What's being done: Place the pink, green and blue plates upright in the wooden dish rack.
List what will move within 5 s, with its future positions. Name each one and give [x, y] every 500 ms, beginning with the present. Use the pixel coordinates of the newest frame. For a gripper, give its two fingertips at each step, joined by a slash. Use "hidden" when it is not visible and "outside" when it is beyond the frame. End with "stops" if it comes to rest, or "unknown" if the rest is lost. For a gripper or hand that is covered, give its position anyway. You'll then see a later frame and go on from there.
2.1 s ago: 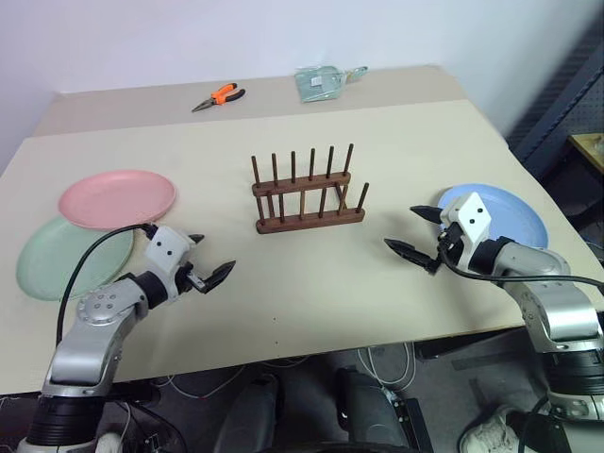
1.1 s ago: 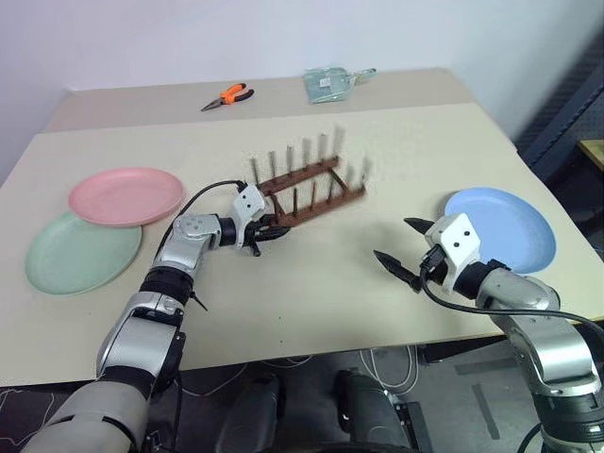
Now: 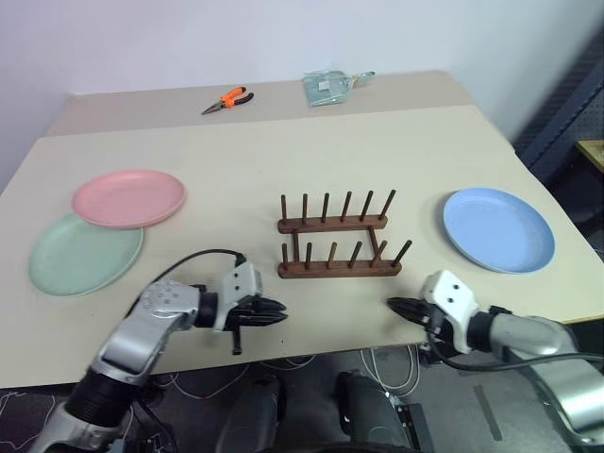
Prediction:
wooden dish rack: [340, 238] [332, 203] [330, 197] [334, 197] [335, 197] [332, 197] [326, 197] [328, 197] stops
pink plate: [128, 198] [130, 201] [125, 199] [131, 186] [143, 160] [306, 106] [341, 115] [380, 111] [387, 128] [380, 151] [384, 160]
green plate: [86, 252] [87, 254] [81, 253] [83, 250] [84, 248] [80, 249] [72, 255] [74, 254] [76, 253] [73, 255] [95, 233]
left gripper: [286, 307]/[289, 316] [294, 243]/[300, 246] [177, 179]/[211, 189] [77, 198]/[90, 184] [100, 187]/[109, 185] [208, 104]/[221, 98] [151, 87]/[178, 74] [209, 163]/[234, 172] [270, 224]/[289, 242] [122, 211]/[150, 208] [46, 235]/[67, 218]
right gripper: [388, 299]/[386, 302] [379, 231]/[375, 235] [355, 233]/[338, 270] [349, 212]/[332, 252] [361, 192]/[340, 236] [323, 148]/[317, 190] [342, 154]/[344, 161] [379, 138]/[372, 143] [389, 131]/[377, 143] [390, 79]/[360, 138] [331, 114]/[308, 183]

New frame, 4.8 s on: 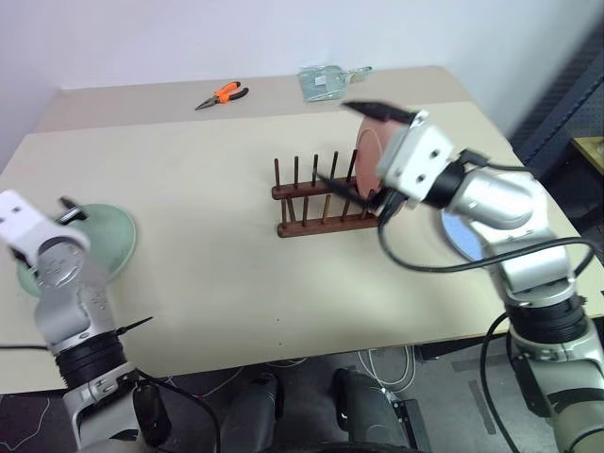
pink plate: [382, 160] [386, 160] [390, 160] [381, 159] [382, 159] [381, 158] [379, 158] [385, 161] [402, 162] [407, 162] [408, 162]
green plate: [76, 252] [124, 204] [171, 157] [259, 116] [304, 82] [320, 105] [330, 146] [349, 164] [358, 171] stops
blue plate: [495, 227] [498, 230] [501, 233] [493, 228] [495, 228] [493, 227] [492, 226] [497, 228] [498, 228] [520, 186] [547, 135]
left gripper: [30, 251]/[55, 230] [70, 210]/[86, 199] [109, 170]/[117, 167] [190, 122]/[199, 117] [95, 142]/[127, 126] [174, 182]/[207, 188] [254, 208]/[283, 232] [256, 209]/[285, 234] [269, 211]/[296, 236] [265, 206]/[293, 230] [257, 199]/[285, 222]
right gripper: [341, 103]/[314, 174] [317, 131]/[298, 196] [293, 159]/[281, 219] [268, 177]/[271, 196] [293, 140]/[287, 147] [316, 123]/[307, 127] [329, 128]/[321, 130] [442, 58]/[399, 69] [464, 193]/[427, 208] [478, 193]/[456, 203] [498, 143]/[490, 149]

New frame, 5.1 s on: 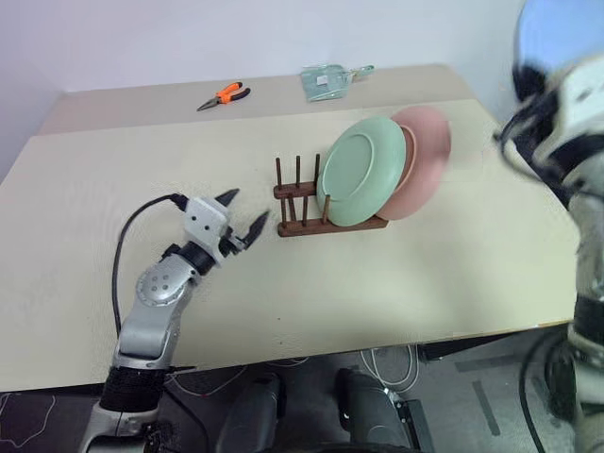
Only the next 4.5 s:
pink plate: [409, 162] [404, 162] [401, 162] [399, 161] [401, 161] [404, 161] [404, 161] [403, 161] [403, 161] [383, 160]
green plate: [362, 171] [357, 171] [355, 171] [353, 171] [355, 171] [355, 170] [347, 167] [339, 164] stops
blue plate: [578, 33] [309, 71] [287, 124] [284, 146] [285, 166] stops
left gripper: [239, 189]/[268, 210] [222, 210]/[251, 230] [227, 216]/[256, 236] [230, 217]/[258, 237] [243, 220]/[271, 242] [272, 224]/[297, 251] [293, 226]/[318, 254] [307, 226]/[331, 257] [308, 227]/[332, 258] [304, 231]/[328, 260]
right gripper: [525, 64]/[514, 66] [316, 25]/[311, 30] [288, 79]/[284, 84] [285, 92]/[281, 96] [335, 126]/[330, 130] [402, 172]/[398, 177] [381, 176]/[377, 180] [371, 174]/[368, 177] [476, 154]/[473, 159] [412, 150]/[410, 155]

